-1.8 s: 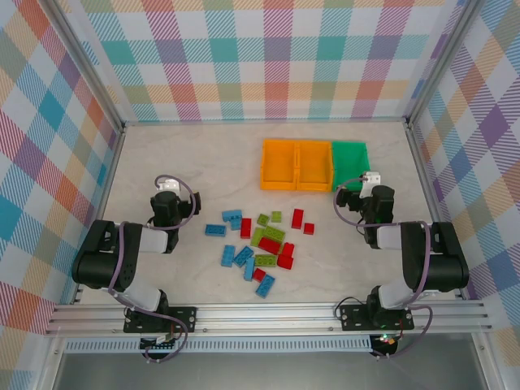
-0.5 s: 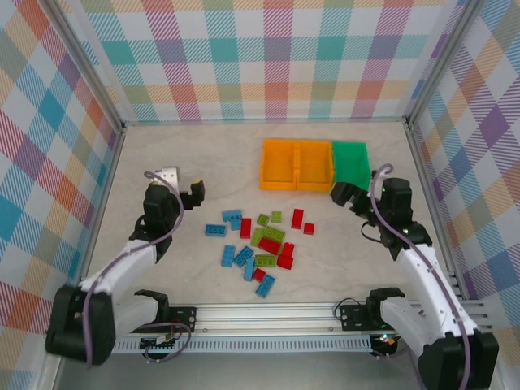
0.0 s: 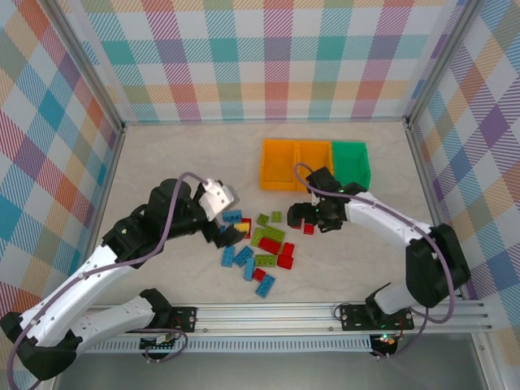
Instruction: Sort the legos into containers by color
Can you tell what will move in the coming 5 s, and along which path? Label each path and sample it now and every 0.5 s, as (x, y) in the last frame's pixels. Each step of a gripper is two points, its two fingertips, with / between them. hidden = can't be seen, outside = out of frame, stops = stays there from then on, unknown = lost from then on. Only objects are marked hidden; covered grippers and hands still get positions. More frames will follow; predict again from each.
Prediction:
small red brick: (309, 228) hidden hidden hidden (346, 170) (345, 173) (344, 174) (344, 174) hidden (344, 175) hidden
long red brick: (297, 219) (297, 216) (297, 215) (297, 215) (297, 215) (297, 215) hidden hidden hidden (350, 163) hidden
robot's left gripper: (229, 193)/(247, 223) (226, 226)/(232, 261) (226, 225)/(233, 260) (224, 218)/(234, 252) (224, 219)/(234, 252) (225, 217)/(236, 251) (228, 218)/(238, 252) (228, 218)/(238, 252) (227, 218)/(239, 250) (225, 216)/(239, 248) (223, 211)/(240, 240)
robot's right gripper: (293, 222)/(320, 224) (304, 231)/(321, 231) (313, 219)/(319, 220) (343, 158)/(349, 160) (345, 162)/(355, 166) (323, 168)/(338, 173) (290, 218)/(308, 216) (295, 218)/(303, 217) (341, 163)/(350, 164) (344, 165)/(353, 167) (345, 154)/(359, 158)

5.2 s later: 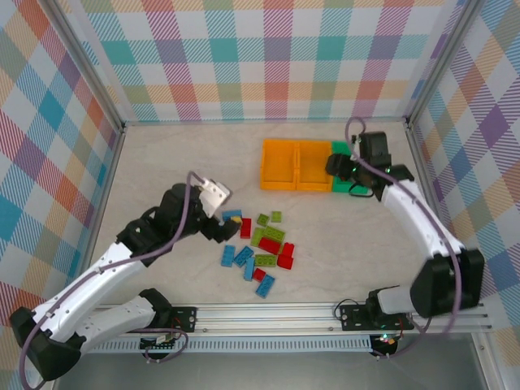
long blue brick: (232, 215) (232, 215) (232, 215) (232, 215) hidden hidden (279, 177) (279, 177) hidden hidden (279, 177)
robot's left gripper: (212, 195)/(237, 218) (214, 207)/(242, 204) (216, 215)/(240, 210) (227, 212)/(242, 209) (260, 155)/(276, 153) (267, 152)/(288, 151) (251, 154)/(274, 156) (199, 207)/(222, 234) (211, 220)/(227, 252) stops
robot's right gripper: (329, 165)/(346, 170) (284, 226)/(304, 225) (282, 227)/(308, 226) (282, 227)/(308, 226) (288, 221)/(315, 221) (294, 222)/(321, 223) (288, 224)/(316, 224) (269, 220)/(293, 219) (270, 217)/(285, 217) (281, 215)/(289, 215) (316, 158)/(323, 160)

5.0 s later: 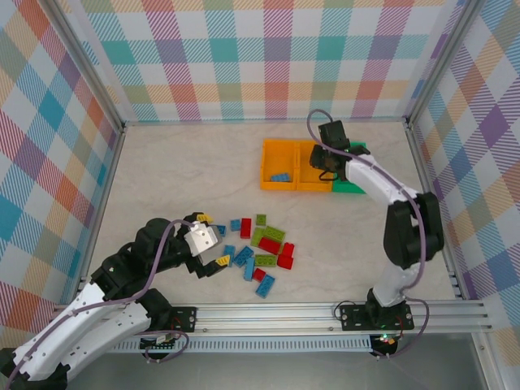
long green brick: (274, 234) (274, 234) (274, 234) (274, 234) (274, 234) (293, 204) (312, 175) hidden hidden (314, 173) (314, 173)
robot's left gripper: (213, 222)/(228, 254) (212, 221)/(227, 253) (211, 220)/(227, 252) (212, 221)/(227, 253) (212, 220)/(228, 251) (212, 220)/(227, 251) (212, 221)/(228, 253) (209, 220)/(226, 250) (190, 206)/(217, 222) (196, 232)/(218, 215) (207, 239)/(220, 223)
robot's right gripper: (316, 158)/(324, 160) (308, 160)/(321, 163) (287, 182)/(303, 180) (265, 233)/(283, 225) (263, 233)/(279, 227) (278, 227)/(286, 224) (304, 165)/(313, 165) (309, 156)/(322, 156) (291, 177)/(313, 176) (279, 217)/(303, 217) (277, 220)/(301, 219)

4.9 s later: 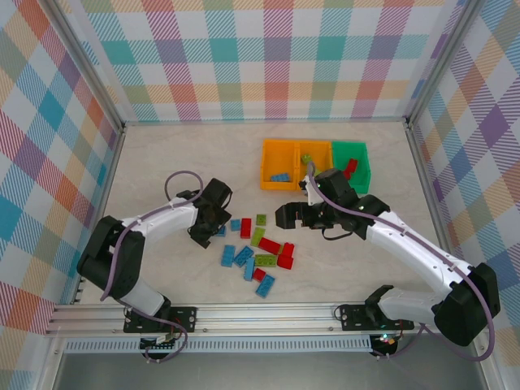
long blue brick: (215, 230) (217, 230) (242, 203) (268, 177) (284, 160) stops
long red brick: (245, 228) (245, 228) (245, 228) (245, 228) (245, 228) (245, 228) (245, 228) hidden hidden hidden (344, 164)
robot's left gripper: (207, 239)/(221, 222) (214, 232)/(220, 224) (263, 162)/(272, 158) (274, 161)/(289, 157) (245, 153)/(260, 151) (211, 223)/(225, 252) (212, 245)/(217, 281) (213, 244)/(218, 280) (213, 243)/(219, 279) (232, 211)/(249, 236) (226, 207)/(251, 213)
robot's right gripper: (277, 220)/(301, 219) (276, 223)/(299, 222) (282, 216)/(306, 215) (286, 217)/(310, 216) (284, 220)/(309, 220) (252, 228)/(276, 229) (237, 231)/(255, 231) (242, 232)/(252, 231) (254, 216)/(263, 215) (334, 182)/(341, 184) (342, 157)/(354, 162)

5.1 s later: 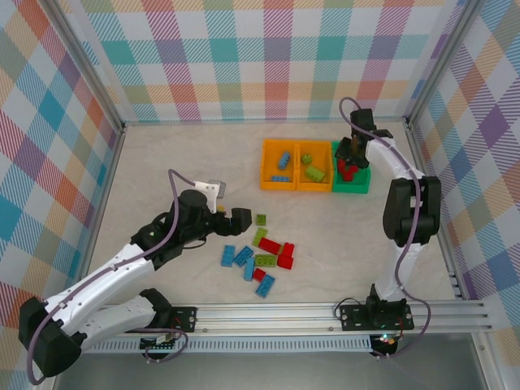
small blue brick: hidden hidden (236, 224) hidden hidden hidden (279, 170) stops
robot's left gripper: (224, 209)/(250, 213) (219, 218)/(246, 211) (225, 220)/(248, 215) (230, 224)/(242, 222) (248, 202)/(256, 201) (279, 157)/(287, 157) (274, 154)/(286, 154) (221, 177)/(234, 182) (210, 237)/(219, 264) (216, 239)/(222, 274) (215, 232)/(225, 268)
robot's right gripper: (342, 155)/(354, 160) (313, 172)/(332, 178) (283, 226)/(301, 225) (282, 226)/(302, 226) (280, 230)/(299, 229) (285, 228)/(305, 227) (286, 228)/(307, 226) (274, 233)/(298, 233) (247, 221)/(269, 221) (259, 220)/(267, 219) (294, 177)/(302, 179)

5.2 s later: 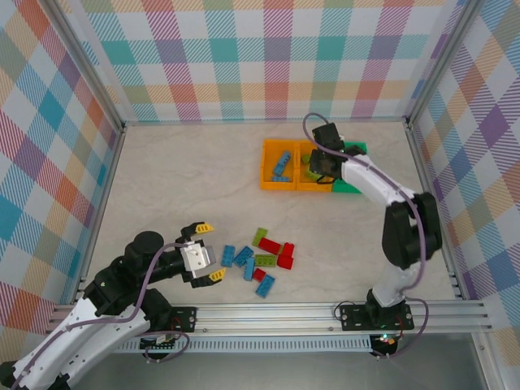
long red brick: (270, 245) (270, 245) (270, 245) (270, 245) (270, 245) (271, 245) hidden (349, 167) (345, 171) stops
red brick: (285, 262) (285, 262) (285, 262) (285, 262) (285, 262) (284, 266) (281, 273) stops
robot's left gripper: (214, 231)/(225, 266) (214, 230)/(226, 264) (214, 226)/(227, 259) (230, 218)/(245, 248) (231, 243)/(233, 278) (229, 242)/(232, 277) (230, 235)/(234, 271) (229, 230)/(236, 265) (226, 226)/(239, 256) (217, 209)/(244, 212) (220, 226)/(245, 221)
robot's right gripper: (317, 164)/(325, 166) (310, 148)/(323, 151) (292, 183)/(310, 184) (264, 247)/(283, 237) (263, 249)/(276, 239) (265, 245)/(273, 239) (288, 207)/(295, 204) (356, 164)/(363, 168) (345, 153)/(358, 160) (282, 208)/(301, 207) (279, 234)/(301, 233)

